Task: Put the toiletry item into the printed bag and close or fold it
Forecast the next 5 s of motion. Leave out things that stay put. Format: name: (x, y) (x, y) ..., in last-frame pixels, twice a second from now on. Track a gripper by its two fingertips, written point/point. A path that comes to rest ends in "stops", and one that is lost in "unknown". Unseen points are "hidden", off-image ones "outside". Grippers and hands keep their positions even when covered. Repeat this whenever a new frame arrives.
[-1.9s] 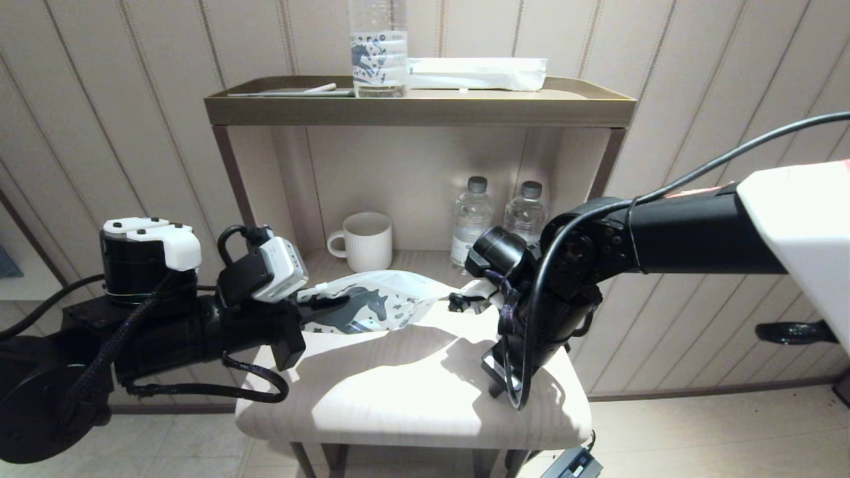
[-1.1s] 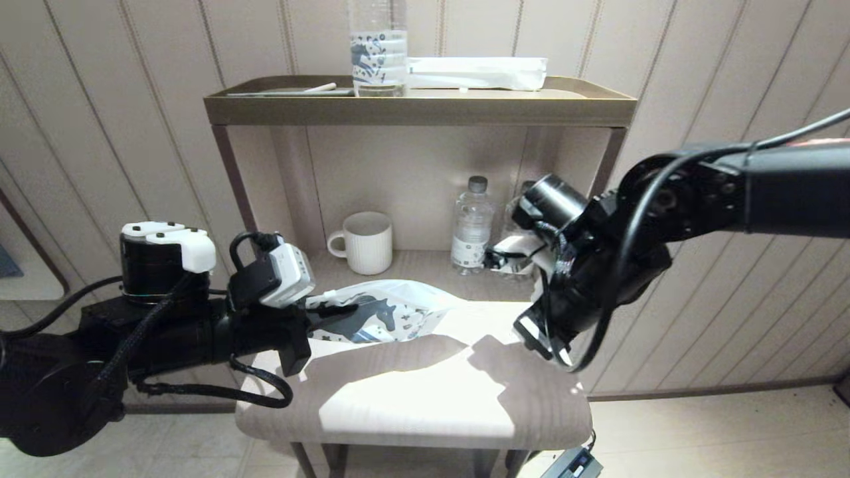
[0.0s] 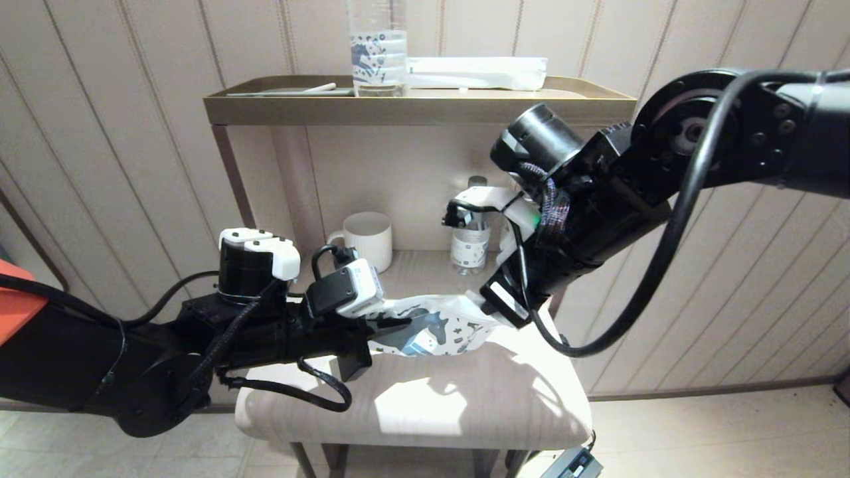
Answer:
white bag with blue horse print: (433, 325) (430, 325) (430, 330) (430, 334) (433, 336) (435, 338) (440, 343) (442, 343) (444, 339) (446, 333) (447, 326)
small white toiletry item: (474, 299) (456, 309) (459, 312) (465, 316) (462, 318) (460, 320) (457, 323) (453, 323) (450, 330) hidden hidden
robot's right gripper: (483, 314)/(485, 311) (463, 329)/(464, 327) (462, 331)/(463, 328) (473, 326)/(474, 323) (467, 324)/(468, 321) (464, 333)/(466, 330) (461, 331)/(462, 328) (457, 327)/(458, 324) (450, 329)/(457, 315) (440, 345)/(464, 298) (445, 336)/(476, 273)

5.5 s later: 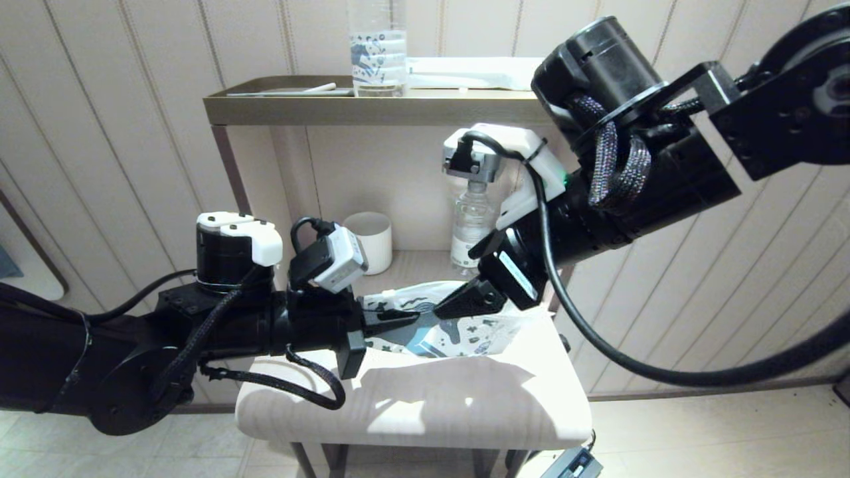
white bag with blue horse print: (449, 320) (465, 326) (502, 357) (507, 370) (514, 364) (515, 356) (511, 351) (519, 358) (518, 359) (515, 360) (508, 358)
robot's left gripper: (420, 312)/(421, 314) (436, 314)/(437, 316) (472, 344)/(473, 346) (480, 355)/(481, 357) (483, 344)/(483, 346) (475, 332)/(475, 334) stops
robot's right gripper: (432, 321)/(468, 259) (445, 291)/(451, 281) (441, 288)/(442, 286) (437, 321)/(449, 290) (428, 351)/(443, 291) (424, 356)/(442, 285) (426, 315)/(429, 305) (430, 313)/(432, 309) (450, 309)/(451, 305) (490, 313)/(490, 309) (537, 329)/(538, 325)

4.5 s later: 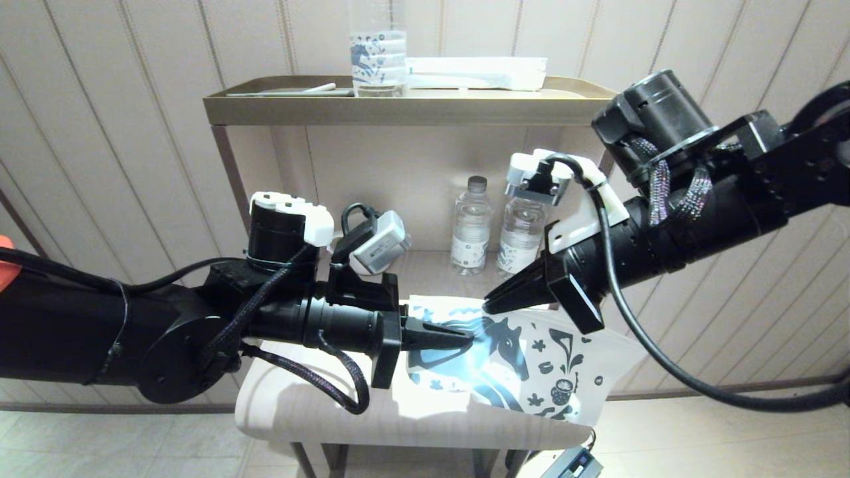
white bag with blue horse print: (515, 360) (508, 357) (515, 361) (515, 364) (515, 365) (513, 366) (513, 368) (507, 359) (506, 356) (491, 349) (442, 326)
robot's left gripper: (474, 334)/(475, 335) (474, 331)/(475, 333) (474, 332)/(474, 333) (474, 331)/(475, 333) (474, 331)/(475, 333) (474, 331)/(475, 332) (474, 330)/(475, 332) (475, 330)/(476, 331) (476, 331)/(476, 333) (471, 333)/(472, 334) (422, 310)/(423, 311)
robot's right gripper: (487, 312)/(488, 308) (534, 328)/(535, 324) (567, 341)/(567, 337) (584, 342)/(585, 338) (600, 351)/(600, 347) (620, 369)/(620, 365) (630, 378)/(631, 374) (614, 367)/(615, 363) (606, 373)/(608, 352) (599, 373)/(605, 323) (627, 342)/(633, 310)

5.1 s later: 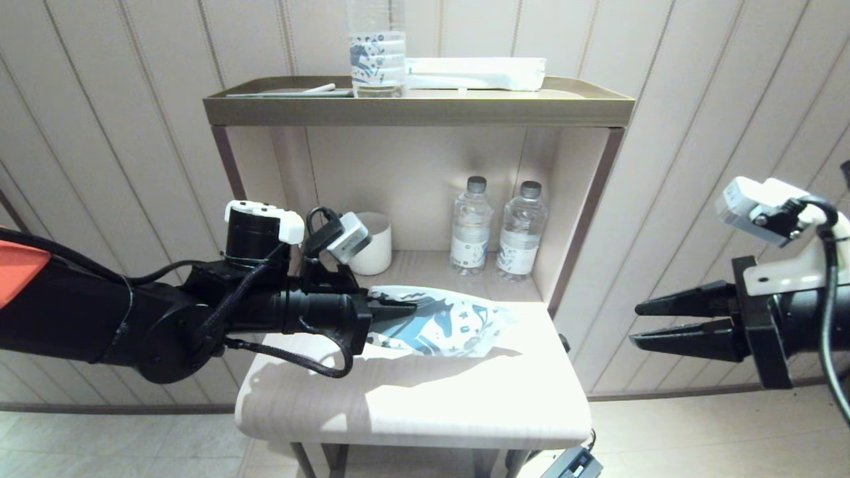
white bag with blue horse print: (436, 323) (436, 297) (425, 319) (425, 376) stops
robot's left gripper: (418, 306)/(419, 307) (410, 283)/(411, 284) (401, 266)/(418, 282) (372, 252)/(405, 284) (316, 280)/(322, 286) (143, 350)/(145, 351) outside outside outside stops
robot's right gripper: (630, 342)/(635, 315) (640, 356)/(641, 353) (635, 355)/(636, 353) (642, 356)/(642, 354) (663, 364)/(663, 362) outside/(763, 475) outside outside outside outside outside

